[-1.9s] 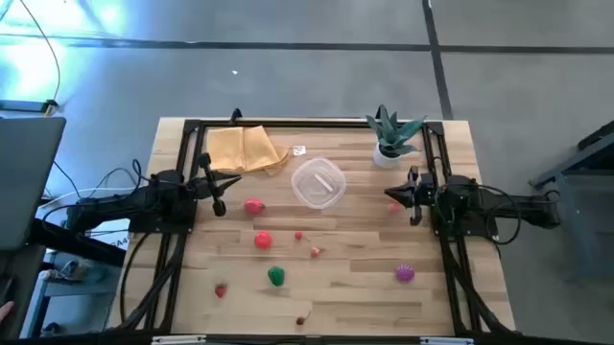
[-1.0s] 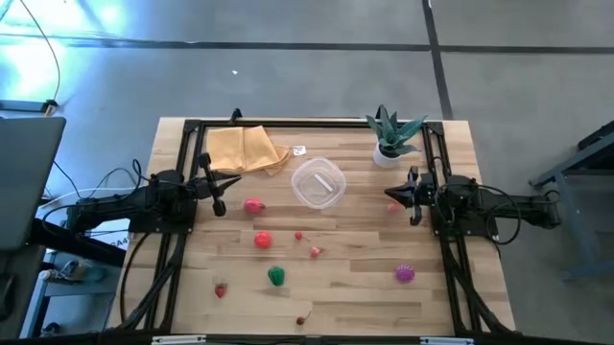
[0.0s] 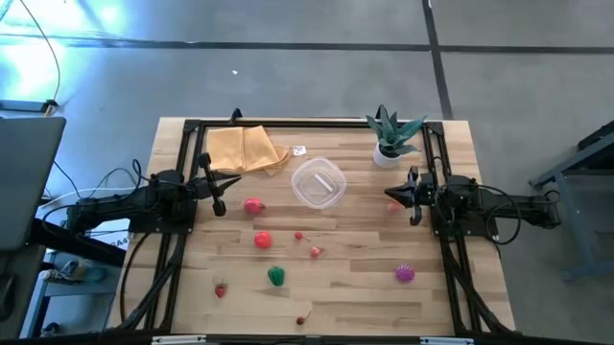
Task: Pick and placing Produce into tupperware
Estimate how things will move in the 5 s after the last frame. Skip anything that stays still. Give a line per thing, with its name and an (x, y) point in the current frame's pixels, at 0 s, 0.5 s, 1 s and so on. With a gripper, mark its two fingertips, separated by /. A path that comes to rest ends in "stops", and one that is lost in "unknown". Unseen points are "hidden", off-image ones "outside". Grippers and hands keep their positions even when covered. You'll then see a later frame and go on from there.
clear plastic tupperware: (319, 183) (319, 183) (319, 183) (319, 183) (319, 183) (319, 183) (319, 183) (319, 183) (314, 190) (309, 197) (309, 197)
robot's left gripper: (241, 177)/(242, 178) (241, 177)/(242, 178) (240, 175)/(241, 176) (240, 174)/(240, 176) (226, 184)/(226, 185) (225, 168)/(226, 170) (268, 166)/(268, 167) (304, 184)/(304, 185) (312, 199)/(311, 200) (310, 216)/(309, 217) (317, 218)/(317, 219)
robot's right gripper: (384, 192)/(384, 192) (384, 192)/(384, 192) (390, 183)/(390, 183) (401, 175)/(401, 175) (403, 181)/(403, 181) (404, 174)/(404, 174) (381, 167)/(381, 167) (371, 182)/(371, 182) (369, 188)/(369, 188) stops

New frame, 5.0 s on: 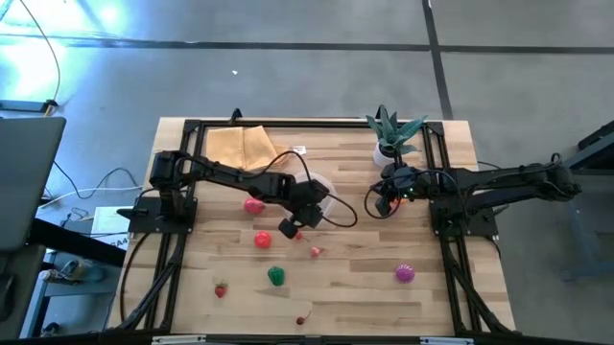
robot's left gripper: (317, 218)/(317, 219) (317, 214)/(316, 215) (314, 212)/(314, 213) (319, 223)/(319, 224) (321, 223)/(320, 224) (315, 204)/(314, 205) (296, 188)/(295, 190) (270, 188)/(270, 189) (260, 194)/(260, 196) stops
robot's right gripper: (369, 188)/(369, 188) (369, 189)/(369, 189) (369, 189)/(369, 189) (369, 189)/(369, 189) (369, 189)/(369, 189) (369, 192)/(369, 192) (369, 192)/(369, 192) (369, 192)/(369, 192) (367, 189)/(367, 189) (381, 185)/(381, 185) (427, 172)/(428, 172)

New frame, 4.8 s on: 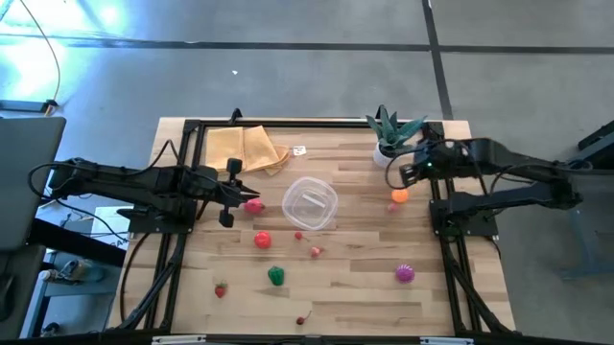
robot's right gripper: (412, 169)/(412, 169) (423, 175)/(427, 174) (407, 188)/(414, 187) (399, 190)/(407, 189) (396, 192)/(410, 191) (393, 196)/(408, 194) (390, 197)/(407, 193) (390, 197)/(411, 192) (387, 197)/(409, 192) (387, 199)/(407, 195) (388, 204)/(405, 200)

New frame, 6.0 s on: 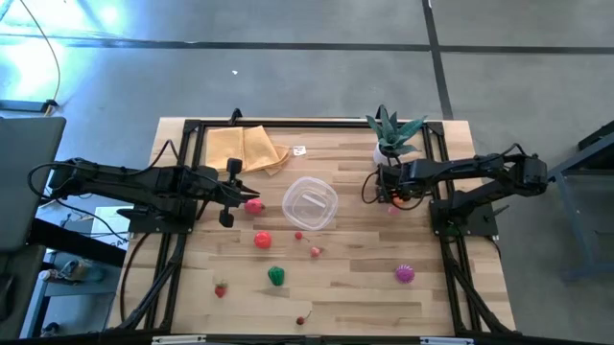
orange toy fruit: (399, 196) (398, 194) (393, 191) (369, 182) (346, 174) (332, 169) hidden hidden hidden hidden hidden
robot's right gripper: (388, 199)/(404, 196) (388, 198)/(402, 197) (384, 196)/(396, 194) (357, 182)/(365, 177) (343, 177)/(349, 168) (312, 182)/(318, 169) (306, 197)/(310, 184) (302, 202)/(306, 189) stops

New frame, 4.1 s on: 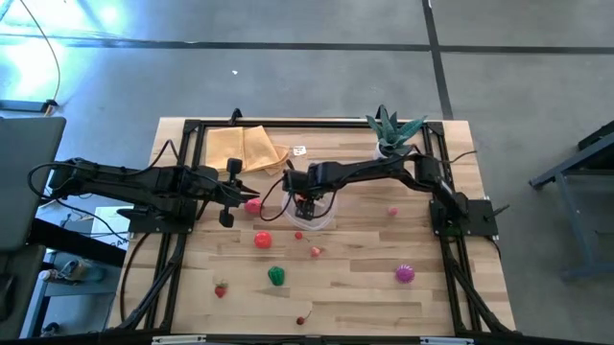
robot's right gripper: (302, 204)/(306, 191) (302, 204)/(307, 191) (302, 204)/(306, 189) (302, 199)/(308, 184) (334, 208)/(345, 192) (369, 211)/(385, 199) (384, 207)/(400, 202) (383, 212)/(398, 209) stops

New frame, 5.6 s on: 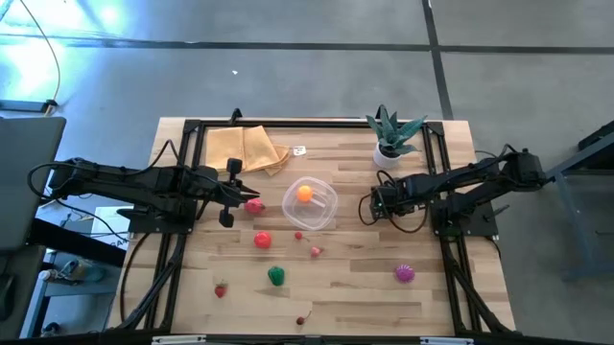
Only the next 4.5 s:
robot's right gripper: (385, 214)/(394, 213) (386, 215)/(393, 213) (381, 214)/(388, 212) (346, 195)/(351, 189) (319, 195)/(323, 188) (314, 203)/(317, 196) (313, 207)/(317, 200) (313, 207)/(317, 200) (313, 208)/(318, 198) (323, 198)/(331, 188)

